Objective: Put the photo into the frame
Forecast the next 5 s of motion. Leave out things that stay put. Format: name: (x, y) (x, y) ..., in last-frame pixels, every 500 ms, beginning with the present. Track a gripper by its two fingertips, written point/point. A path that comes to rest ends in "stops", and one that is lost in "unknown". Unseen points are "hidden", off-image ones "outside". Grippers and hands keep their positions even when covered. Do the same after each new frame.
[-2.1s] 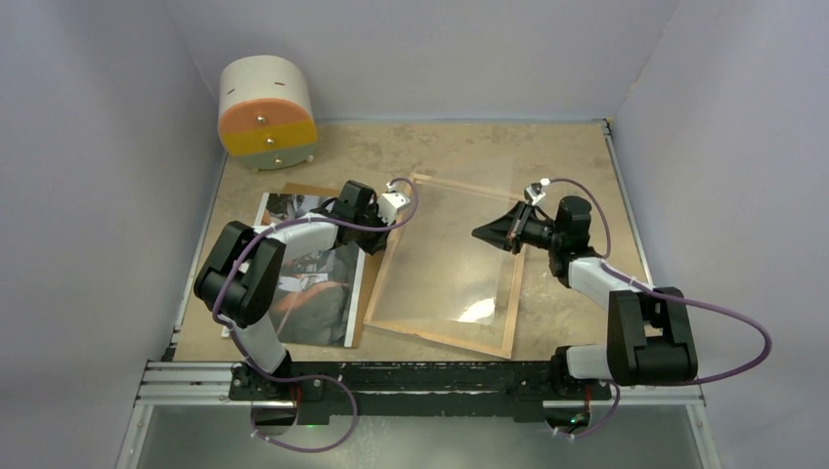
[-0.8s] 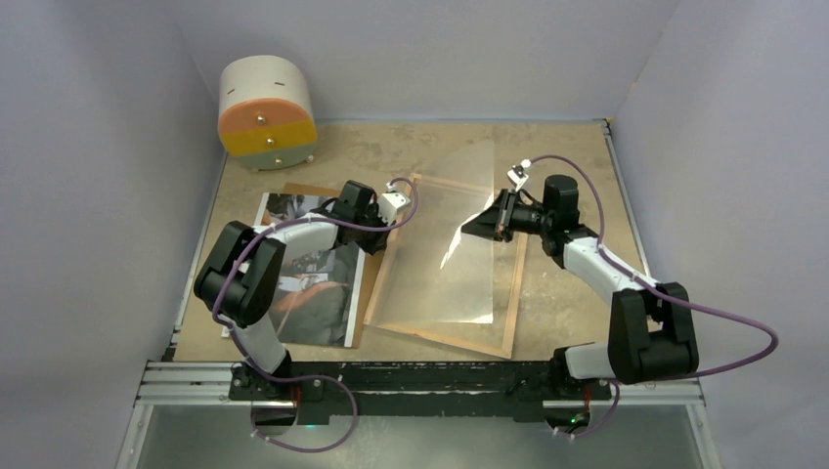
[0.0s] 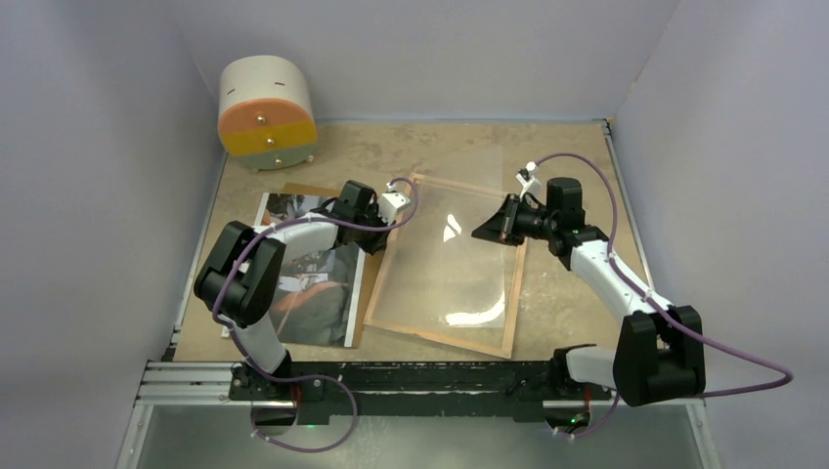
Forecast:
clear plastic sheet: (448, 241) (448, 240) (448, 240) (450, 243) (452, 246) (453, 250) (454, 254) (454, 258) (454, 258) (453, 246) (452, 231)
robot's left gripper: (384, 245)/(385, 246) (384, 245)/(385, 246) (384, 245)/(385, 246) (384, 245)/(385, 246) (384, 245)/(385, 247) (384, 245)/(385, 247) (384, 245)/(385, 246) (384, 245)/(385, 246) (384, 245)/(385, 247) (383, 245)/(384, 246) (362, 231)/(363, 232)
robot's right gripper: (472, 233)/(472, 233) (476, 228)/(476, 228) (474, 226)/(474, 226) (476, 233)/(476, 233) (481, 235)/(481, 235) (482, 239)/(482, 239) (487, 242)/(487, 242) (483, 250)/(483, 250) (477, 243)/(477, 243) (475, 222)/(475, 222) (475, 209)/(475, 209)

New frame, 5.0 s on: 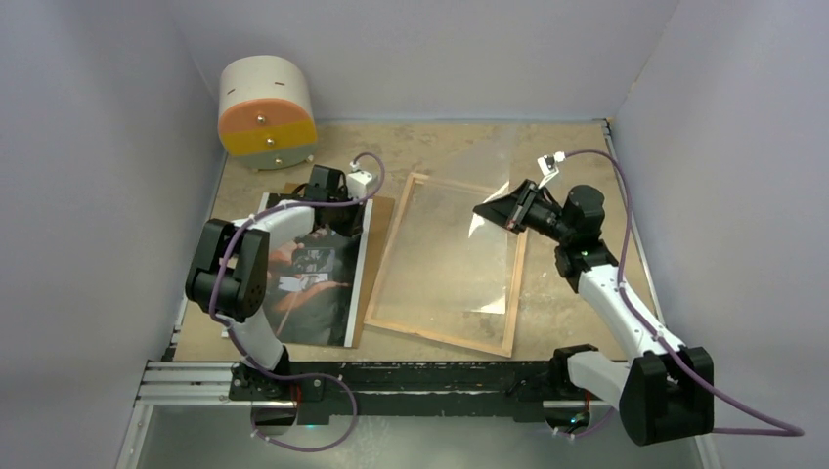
clear plastic sheet: (452, 229) (448, 256) (447, 266) (445, 250) (438, 226) (430, 249) (437, 266) (444, 269) stops
robot's left gripper: (360, 229)/(362, 230) (351, 219)/(352, 220) (365, 231)/(367, 232) (339, 204)/(340, 205) (337, 204)/(339, 205) (338, 206)/(340, 206) (358, 225)/(359, 226) (362, 229)/(364, 230) (367, 232)/(369, 233) stops
robot's right gripper: (475, 208)/(475, 208) (471, 228)/(471, 228) (477, 248)/(477, 248) (474, 199)/(474, 199) (455, 203)/(455, 203) (450, 222)/(450, 222) (460, 260)/(460, 260) (470, 259)/(470, 259) (472, 259)/(472, 259) stops

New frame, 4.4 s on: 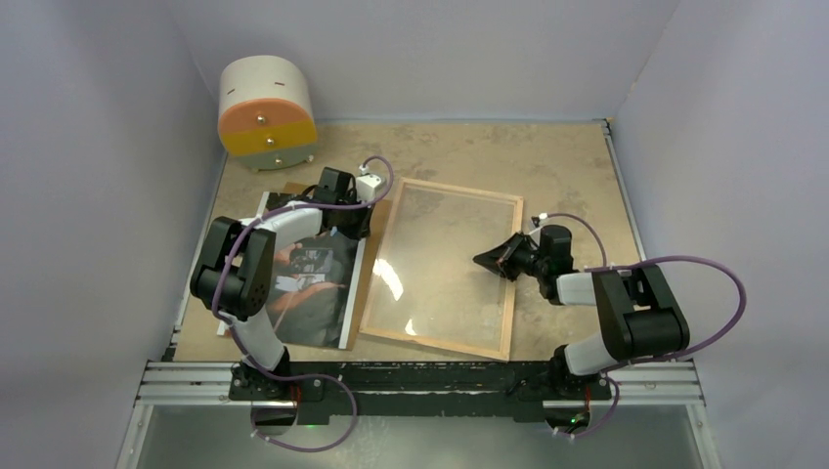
clear plastic sheet: (446, 267) (446, 267) (447, 267) (448, 265) (448, 264) (448, 263) (449, 259) (448, 256) (444, 249) stops
robot's left gripper: (368, 233)/(369, 234) (371, 236)/(372, 236) (372, 238)/(374, 239) (374, 239)/(375, 240) (375, 240)/(377, 241) (376, 240)/(377, 241) (382, 242)/(383, 244) stops
robot's right gripper: (475, 257)/(475, 257) (476, 255)/(476, 255) (478, 256)/(478, 256) (481, 256)/(481, 256) (482, 255)/(482, 255) (484, 255)/(484, 255) (484, 244)/(484, 244) (476, 240)/(476, 240) (474, 236)/(474, 236) (471, 237)/(471, 237) (469, 227)/(469, 227)

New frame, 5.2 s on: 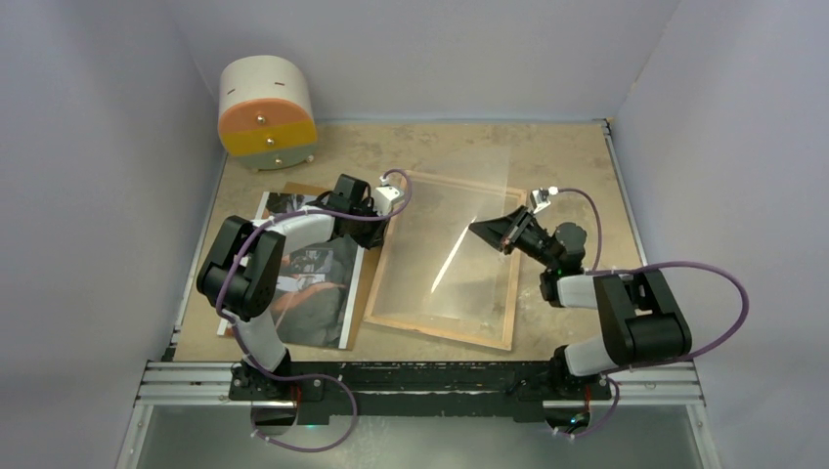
clear plastic sheet: (444, 242) (444, 249) (447, 254) stops
robot's right gripper: (469, 225)/(469, 225) (468, 234)/(468, 234) (476, 243)/(476, 243) (483, 251)/(483, 251) (483, 249)/(483, 249) (481, 246)/(481, 246) (475, 237)/(492, 247) (473, 240)/(501, 250) (480, 245)/(511, 255) (478, 249)/(511, 257) (482, 246)/(517, 252)

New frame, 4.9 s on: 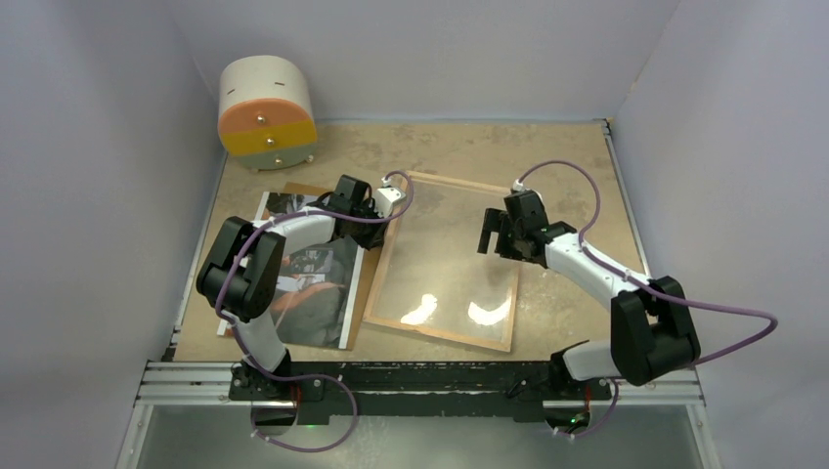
robot's right gripper: (481, 248)/(515, 254) (487, 244)/(522, 249) (490, 261)/(518, 267) (492, 262)/(512, 265) (491, 261)/(510, 265) (473, 270)/(491, 272) (475, 247)/(495, 250) (495, 230)/(504, 232) (504, 235)/(511, 236) (504, 237)/(512, 239) (498, 226)/(512, 229)

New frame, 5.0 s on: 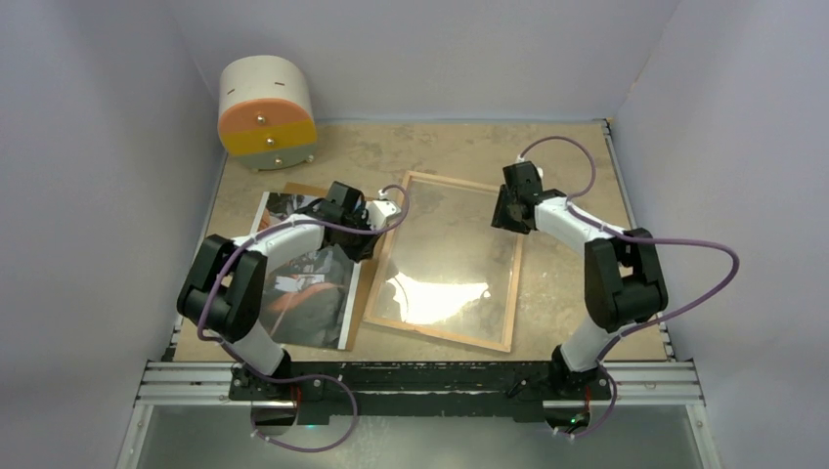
wooden picture frame: (451, 259) (451, 259) (451, 259) (451, 259) (451, 259) (457, 260) (474, 263) (484, 264) stops
clear plastic sheet: (451, 259) (451, 259) (451, 259) (451, 259) (451, 259) (457, 260) (474, 263) (484, 264) stops
robot's left gripper: (371, 254)/(372, 256) (370, 266)/(371, 267) (361, 259)/(362, 261) (356, 255)/(357, 256) (268, 222)/(282, 230) (223, 243)/(238, 250) (224, 248)/(239, 254) (252, 250)/(262, 255) (228, 242)/(239, 246) (233, 259)/(243, 263) (249, 261)/(258, 265)
robot's right gripper: (497, 225)/(512, 228) (448, 243)/(458, 245) (384, 272)/(388, 272) (383, 279)/(388, 279) (330, 230)/(354, 228) (355, 252)/(377, 251) (383, 251)/(405, 252) (368, 253)/(389, 256) (367, 253)/(387, 258) (372, 265)/(393, 270) (363, 269)/(383, 274)

